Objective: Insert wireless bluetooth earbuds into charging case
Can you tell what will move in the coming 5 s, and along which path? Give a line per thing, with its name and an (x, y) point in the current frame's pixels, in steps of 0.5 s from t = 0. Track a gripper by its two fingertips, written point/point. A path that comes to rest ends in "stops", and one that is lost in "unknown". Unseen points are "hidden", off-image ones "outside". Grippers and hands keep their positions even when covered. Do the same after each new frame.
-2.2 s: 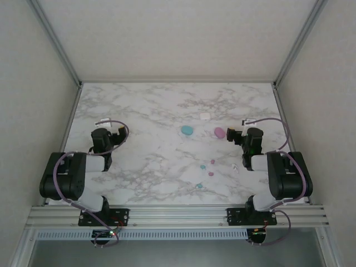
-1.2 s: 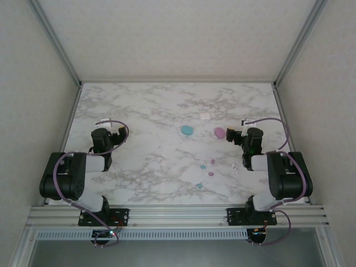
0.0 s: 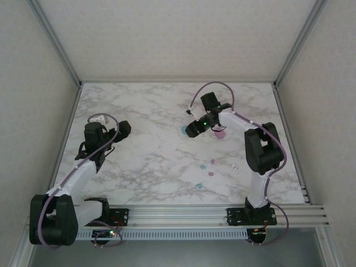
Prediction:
teal charging case: (187, 130) (185, 130) (184, 130) (183, 131) (181, 132) (180, 131) (181, 127) (183, 126) (184, 122) (185, 116) (185, 113)
robot's left gripper: (111, 129)/(127, 123) (111, 131)/(127, 126) (111, 132)/(127, 126) (112, 132)/(128, 127) (114, 132)/(129, 127) (129, 127)/(141, 124) (166, 119)/(175, 119) (180, 120)/(184, 120) (182, 119)/(184, 118) (182, 112)/(183, 111) (182, 109)/(183, 108)
robot's right gripper: (187, 133)/(195, 126) (187, 138)/(191, 129) (186, 138)/(189, 128) (185, 139)/(187, 129) (184, 137)/(185, 131) (180, 136)/(182, 131) (182, 134)/(184, 128) (181, 131)/(184, 125) (184, 128)/(190, 117) (190, 123)/(195, 111) (186, 120)/(190, 108)

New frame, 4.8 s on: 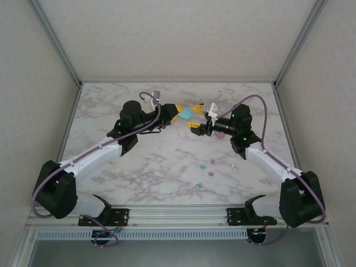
teal charging case: (185, 113) (185, 112) (185, 111) (183, 114) (180, 117) (178, 118) (177, 116) stops
robot's left gripper: (182, 110)/(183, 108) (182, 109)/(183, 107) (182, 108)/(182, 106) (164, 106)/(173, 113) (166, 117)/(172, 132) (173, 114)/(176, 128) (176, 114)/(177, 124) (177, 112)/(179, 122) (177, 112)/(179, 122) (177, 113)/(179, 120) (177, 112)/(179, 119)
robot's right gripper: (187, 123)/(191, 110) (185, 118)/(189, 107) (185, 117)/(188, 108) (183, 119)/(184, 111) (182, 124)/(182, 117) (182, 125)/(181, 117) (181, 122)/(181, 114) (181, 122)/(180, 114) (181, 120)/(180, 112) (180, 121)/(180, 111) (181, 121)/(184, 108)

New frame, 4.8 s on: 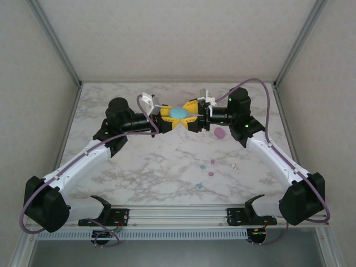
teal charging case: (178, 113) (178, 113) (177, 113) (176, 114) (173, 115) (168, 116) stops
teal earbud: (203, 167) (203, 167) (203, 167) (203, 167) (203, 167) (203, 167) (203, 167) (203, 167) (202, 168) (199, 170) (197, 171)
robot's left gripper: (177, 112)/(179, 119) (177, 112)/(179, 119) (176, 112)/(178, 119) (176, 115)/(178, 122) (174, 116)/(176, 123) (167, 118)/(170, 125) stops
robot's right gripper: (181, 121)/(182, 109) (182, 119)/(185, 107) (181, 114)/(184, 103) (180, 107)/(185, 99) (202, 102)/(211, 97) (205, 147)/(212, 147) (198, 159)/(205, 159) (196, 164)/(204, 164) (195, 167)/(202, 167) stops

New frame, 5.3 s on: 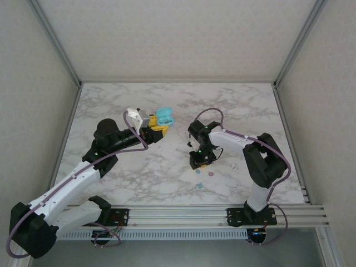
teal charging case: (164, 116) (164, 116) (164, 116) (164, 116) (163, 115) (162, 114) (170, 118) (175, 117) stops
teal earbud: (197, 171) (198, 171) (196, 167) (194, 163) (191, 155) (187, 134) (185, 121) (181, 120) stops
robot's left gripper: (163, 119)/(167, 125) (163, 119)/(167, 125) (163, 119)/(167, 125) (163, 119)/(167, 125) (162, 117)/(165, 123) (160, 116)/(164, 122) (170, 120)/(173, 126) (174, 119)/(176, 126) stops
robot's right gripper: (194, 168)/(199, 167) (194, 171)/(198, 169) (194, 172)/(198, 171) (195, 172)/(198, 171) (186, 151)/(188, 151) (185, 129)/(186, 130) (183, 117)/(184, 117) (180, 116)/(181, 116) stops

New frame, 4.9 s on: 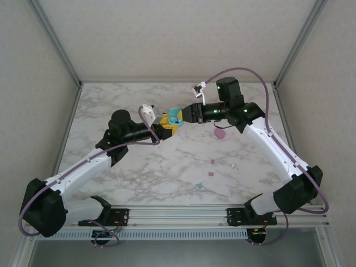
teal charging case: (176, 116) (176, 116) (176, 116) (175, 115) (174, 115) (170, 114) (167, 113) (168, 114) (169, 115) (167, 114) (166, 114)
teal earbud: (179, 120) (179, 121) (179, 121) (178, 120) (177, 119) (174, 118) (171, 118) stops
robot's left gripper: (175, 118)/(178, 125) (175, 118)/(178, 125) (175, 118)/(178, 125) (175, 119)/(178, 125) (173, 117)/(176, 123) (166, 116)/(170, 122) stops
robot's right gripper: (178, 116)/(181, 115) (180, 114)/(184, 114) (182, 114)/(184, 114) (179, 116)/(181, 115) (189, 116)/(194, 115) (201, 159)/(206, 159) (199, 183)/(207, 185) (193, 187)/(202, 190) (190, 181)/(198, 184) (189, 178)/(196, 179) (189, 180)/(195, 178)

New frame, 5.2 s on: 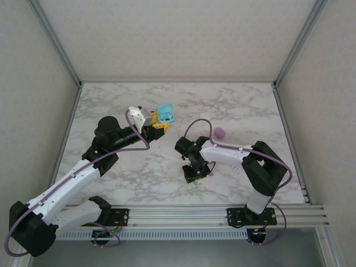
teal charging case: (165, 113) (165, 114) (165, 114) (166, 114) (169, 116) (176, 118) stops
teal earbud: (170, 117) (169, 118) (169, 118) (170, 118) (173, 120) (180, 122) (182, 122) (182, 122) hidden hidden hidden
teal earbud: (195, 183) (195, 184) (195, 184) (195, 184) hidden (185, 125) (178, 120) (175, 121) stops
robot's left gripper: (164, 115)/(168, 122) (164, 116)/(168, 123) (164, 116)/(168, 123) (164, 116)/(168, 123) (169, 119)/(173, 125) (175, 120)/(179, 126) stops
robot's right gripper: (190, 181)/(195, 179) (191, 182)/(195, 180) (191, 184)/(195, 182) (192, 183)/(195, 181) (195, 149)/(197, 149) (182, 122)/(184, 122) (177, 117)/(178, 118) (174, 117)/(175, 118) stops

